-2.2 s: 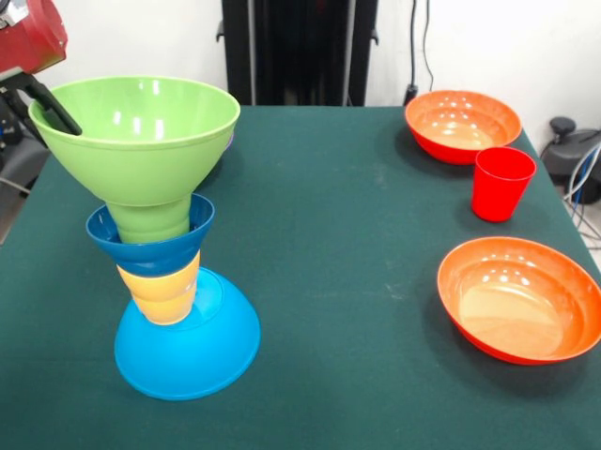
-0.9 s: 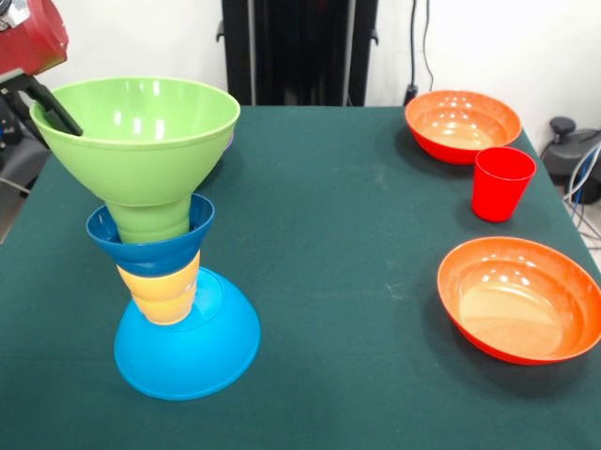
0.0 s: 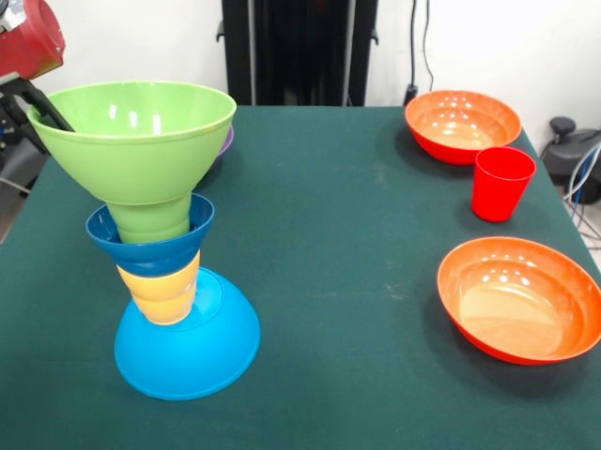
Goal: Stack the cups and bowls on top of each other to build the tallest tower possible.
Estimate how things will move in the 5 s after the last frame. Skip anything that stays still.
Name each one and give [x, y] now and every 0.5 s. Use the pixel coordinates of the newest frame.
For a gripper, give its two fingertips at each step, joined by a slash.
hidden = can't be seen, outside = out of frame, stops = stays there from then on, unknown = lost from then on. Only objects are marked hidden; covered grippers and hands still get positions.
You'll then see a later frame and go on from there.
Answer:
large green bowl: [133, 142] [133, 142] [133, 142] [133, 142] [134, 139] [126, 132] [110, 127] stops
green cup: [148, 215] [148, 215] [148, 215] [148, 215] [149, 212] [149, 206] stops
gripper: [66, 146]/[66, 146] [66, 146]/[66, 146] [65, 146]/[65, 146] [65, 146]/[65, 146] [65, 146]/[65, 146] [87, 137]/[43, 155] [87, 137]/[43, 155] [83, 145]/[37, 163] stops

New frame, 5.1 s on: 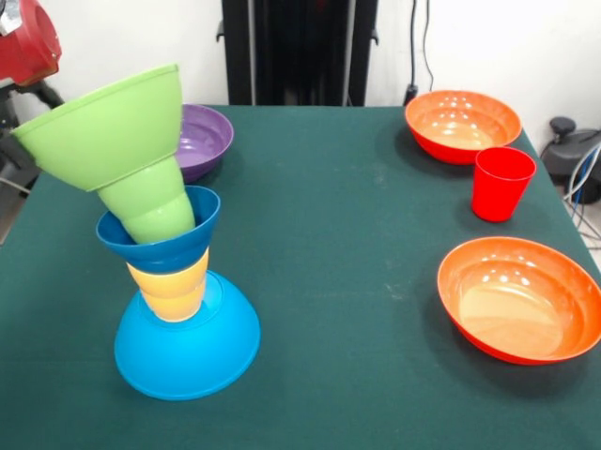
large green bowl: [107, 128] [128, 143] [130, 143] [130, 143] [131, 143] [131, 143] [137, 142] [140, 142] stops
green cup: [148, 202] [164, 215] stops
gripper: [77, 147]/[40, 161] [59, 149]/[59, 149] [53, 144]/[53, 144] [54, 144]/[54, 144] [55, 145]/[55, 145] [56, 145]/[56, 145] [64, 145]/[64, 145] [65, 145]/[65, 145] [65, 145]/[65, 145] [66, 145]/[66, 145] [71, 145]/[71, 145]

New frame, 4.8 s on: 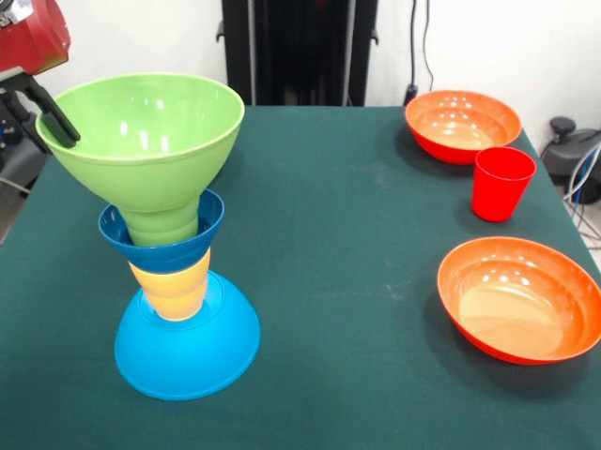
large green bowl: [142, 142] [147, 140] [147, 140] [146, 141] [144, 141] [144, 142] [148, 142] [160, 145] [167, 146] [162, 145] [158, 145]
green cup: [161, 213] [160, 213] [159, 213] [159, 214] [158, 215] [158, 215] [161, 215] [171, 219] [177, 220] [172, 218] [167, 218]
small dark blue bowl: [161, 230] [161, 231] [161, 231] [161, 231] [161, 231] [161, 232] [164, 232] [174, 234] [180, 236] [177, 235] [171, 235]
yellow cup: [171, 278] [171, 278] [171, 278] [171, 279] [171, 279] [171, 279] [173, 280] [180, 282] [183, 283] [181, 283] [178, 283]
gripper: [66, 145]/[66, 145] [73, 145]/[73, 145] [73, 145]/[73, 145] [72, 147]/[72, 147] [69, 152]/[69, 152] [69, 152]/[69, 152] [71, 153]/[71, 153] [82, 156]/[82, 156] [91, 157]/[91, 157] [87, 157]/[87, 157] [83, 156]/[83, 156]

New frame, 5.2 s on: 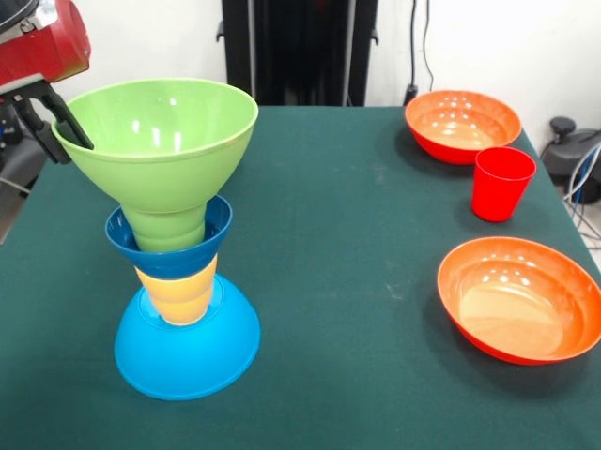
large green bowl: [156, 145] [149, 142] [150, 142] [151, 143] [151, 143] [151, 143] [151, 143] [151, 143] [151, 142] [132, 131] [120, 129]
green cup: [165, 217] [163, 215] [163, 216] [164, 217] [164, 217] [164, 217] [164, 217] [164, 217] [164, 214] [160, 205] [161, 202]
gripper: [79, 155]/[79, 155] [71, 149]/[71, 149] [73, 148]/[73, 148] [74, 149]/[74, 149] [74, 149]/[74, 149] [74, 149]/[74, 149] [74, 149]/[74, 149] [75, 149]/[73, 149] [95, 142]/[47, 157] stops

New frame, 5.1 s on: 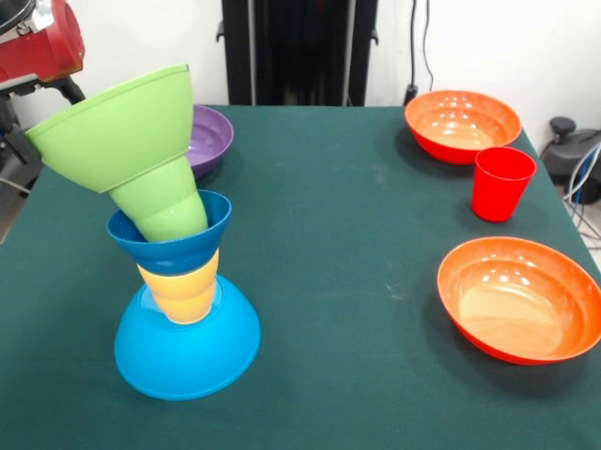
large green bowl: [118, 129] [118, 129] [121, 129] [152, 143] [152, 142] [152, 142] [154, 142] [154, 143] [153, 142] [153, 140] [158, 140]
green cup: [161, 202] [161, 202] [163, 202] [174, 215] stops
gripper: [94, 143]/[47, 157] [95, 143]/[47, 158] [95, 144]/[48, 158] [73, 148]/[73, 148] [74, 149]/[74, 149] [75, 149]/[75, 149] [75, 150]/[75, 150] [73, 150]/[73, 150] [74, 148]/[74, 148] [75, 145]/[75, 145] [79, 141]/[79, 141]

